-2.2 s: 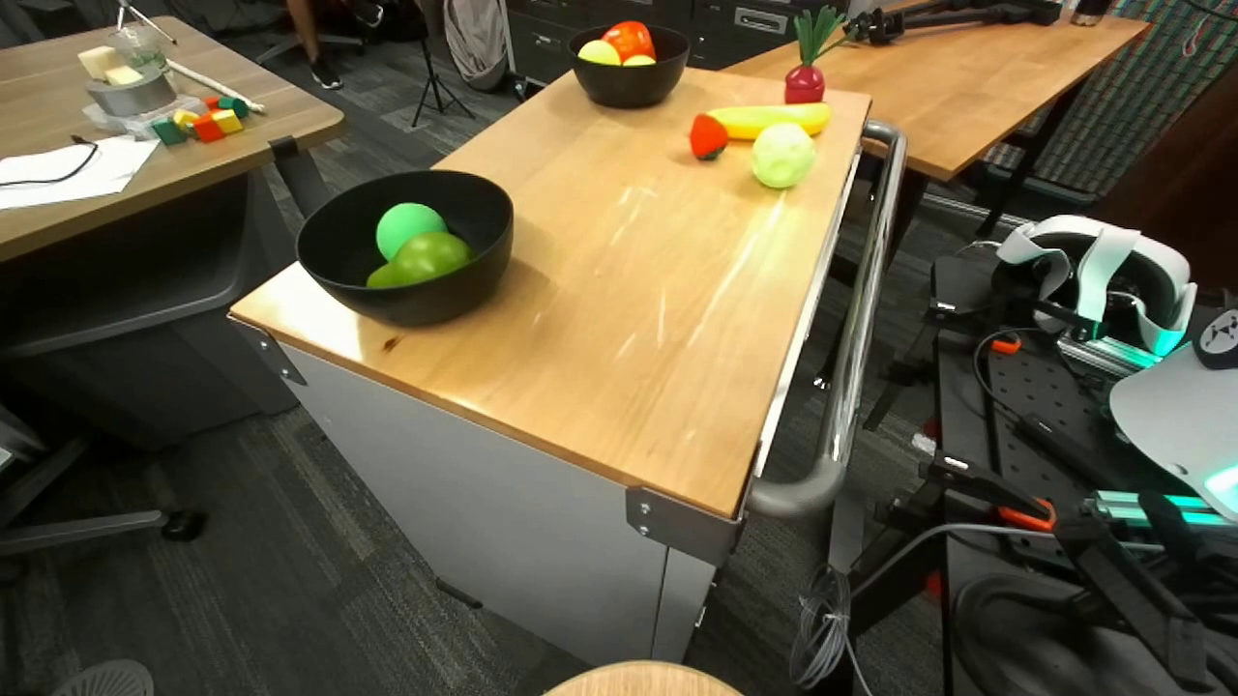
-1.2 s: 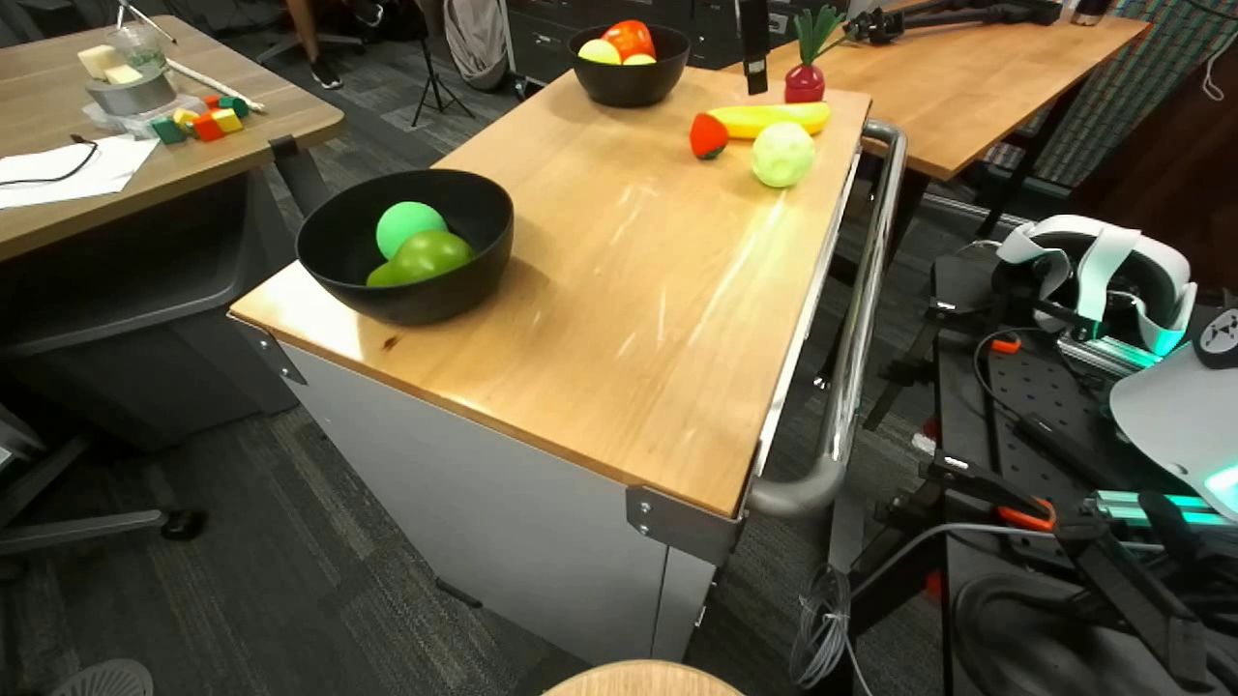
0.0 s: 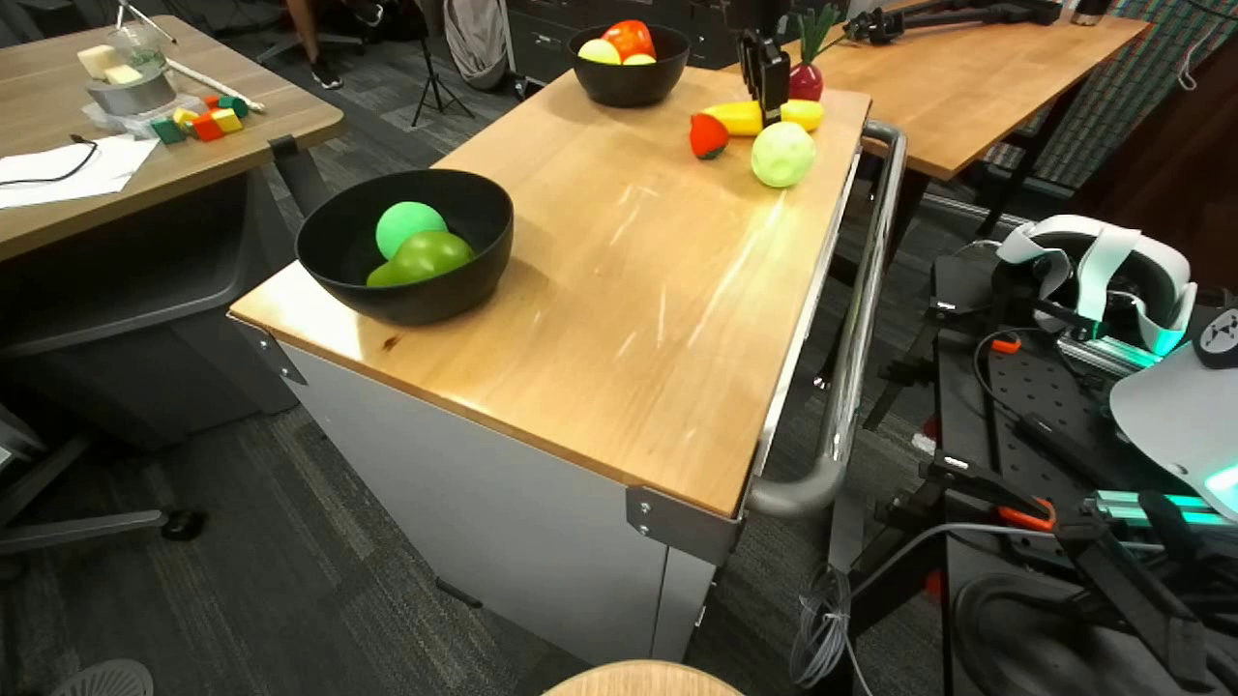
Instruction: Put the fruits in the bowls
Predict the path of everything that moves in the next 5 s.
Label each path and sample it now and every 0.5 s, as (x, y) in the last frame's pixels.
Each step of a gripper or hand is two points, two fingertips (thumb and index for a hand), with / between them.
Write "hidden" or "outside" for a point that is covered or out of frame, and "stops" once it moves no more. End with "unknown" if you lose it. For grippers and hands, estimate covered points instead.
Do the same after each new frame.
yellow banana: (760, 118) (684, 69) (565, 23) (405, 51) (350, 128) (363, 175) (371, 203) stops
black bowl: (406, 246) (406, 246) (406, 246) (407, 244) (413, 237) (422, 233) stops
green pear: (426, 265) (426, 265) (426, 265) (427, 262) (437, 247) (449, 244) stops
human hand: outside outside outside (1147, 3)/(1160, 11) (1172, 6)/(1192, 17) outside outside outside outside outside outside
gripper: (763, 123)/(772, 135) (699, 89)/(711, 97) (572, 39)/(593, 47) (416, 90)/(446, 99) (378, 154)/(406, 163) (366, 159)/(424, 171) (402, 13)/(431, 19) outside (693, 63)/(688, 61) (687, 113)/(664, 131) (705, 125)/(674, 156)

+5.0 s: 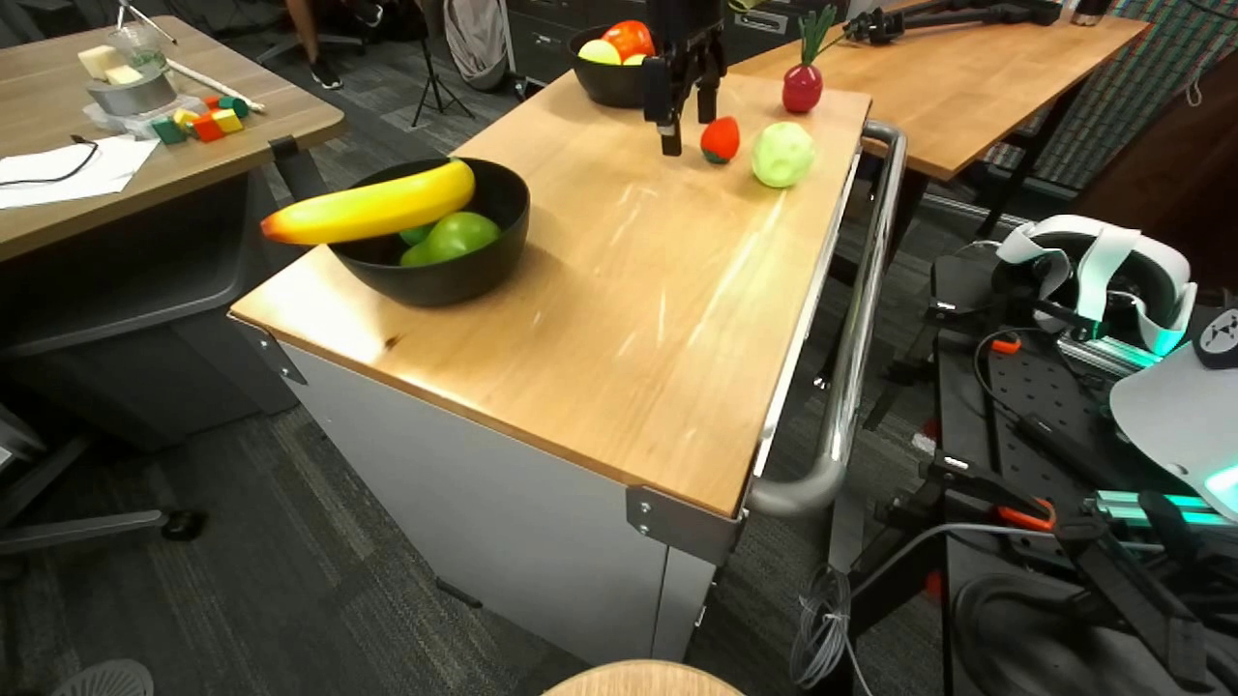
red strawberry: (720, 139) (720, 139) (680, 129) (586, 80) (507, 121) (469, 178) (473, 220) stops
round green fruit: (422, 217) (422, 217) (422, 217) (422, 217) (422, 217) (415, 221) (402, 228) stops
gripper: (705, 125)/(674, 156) (731, 133)/(700, 165) (711, 148)/(694, 165) (596, 87)/(580, 100) (484, 127)/(475, 137) (465, 167)/(456, 181) (465, 110)/(446, 127) (594, 52)/(567, 68) (692, 128)/(673, 149) (727, 164)/(719, 197) (763, 140)/(765, 181)

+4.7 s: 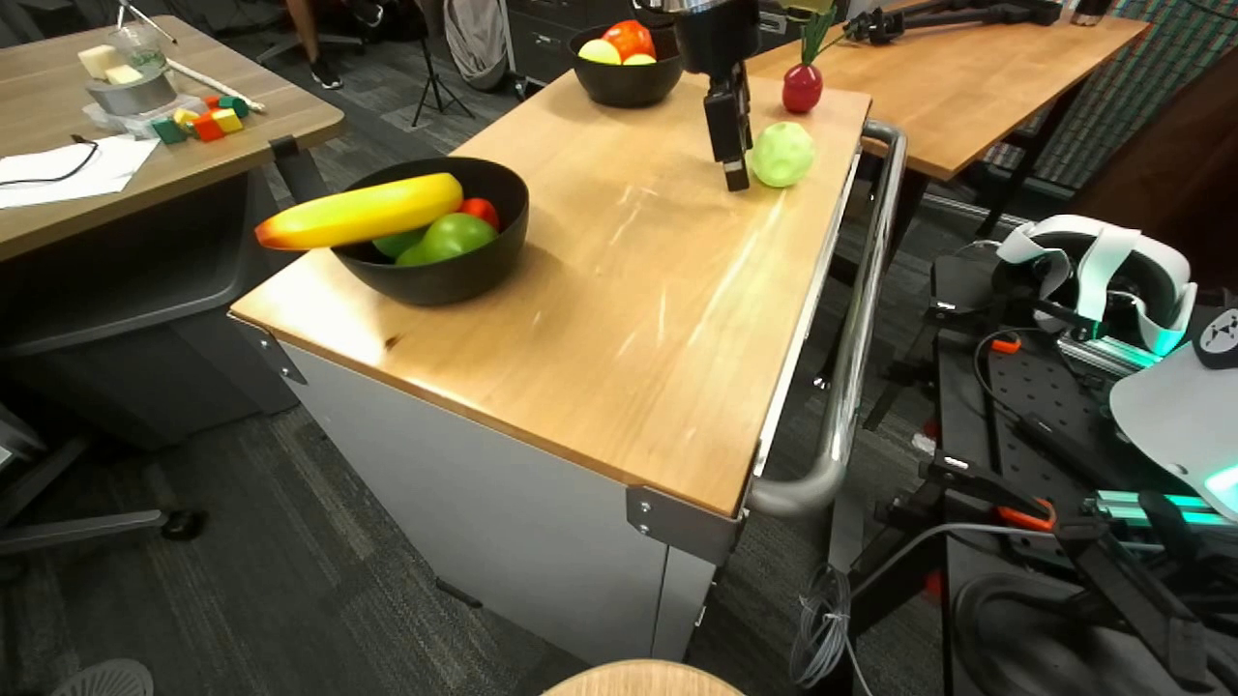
pale green cabbage: (781, 155) (787, 154) (789, 149) hidden (632, 0) (618, 2) (614, 15) (613, 30) (613, 41) stops
human hand: outside outside outside outside (1137, 8)/(1122, 41) (1134, 2)/(1124, 26) (1162, 2)/(1159, 22) outside outside outside outside
gripper: (742, 152)/(739, 189) (778, 138)/(782, 176) (782, 139)/(783, 162) outside outside outside/(611, 2) outside/(601, 11) outside/(608, 18) outside outside/(706, 14) (780, 36)/(770, 65)

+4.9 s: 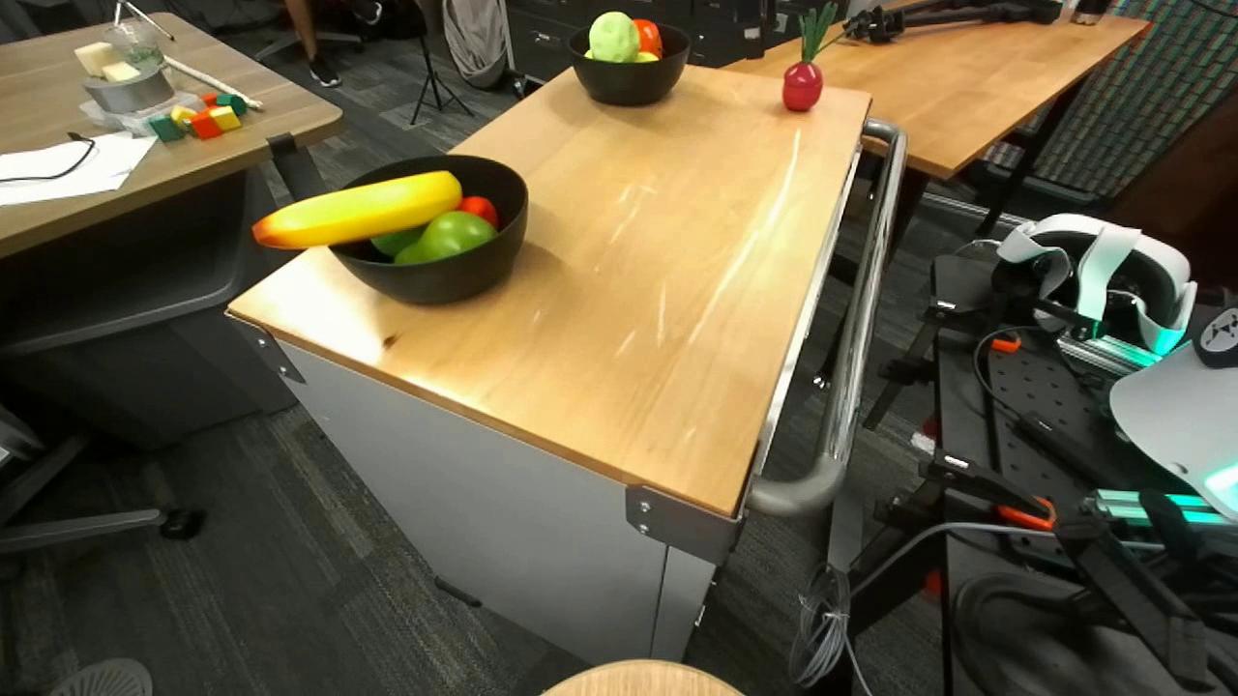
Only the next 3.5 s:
red radish with green leaves: (805, 73) (805, 75) (805, 75) hidden hidden hidden (678, 37) (675, 43)
gripper: (766, 33)/(755, 60) (805, 37)/(798, 69) (818, 54)/(816, 74) (818, 53)/(818, 54) outside outside outside outside

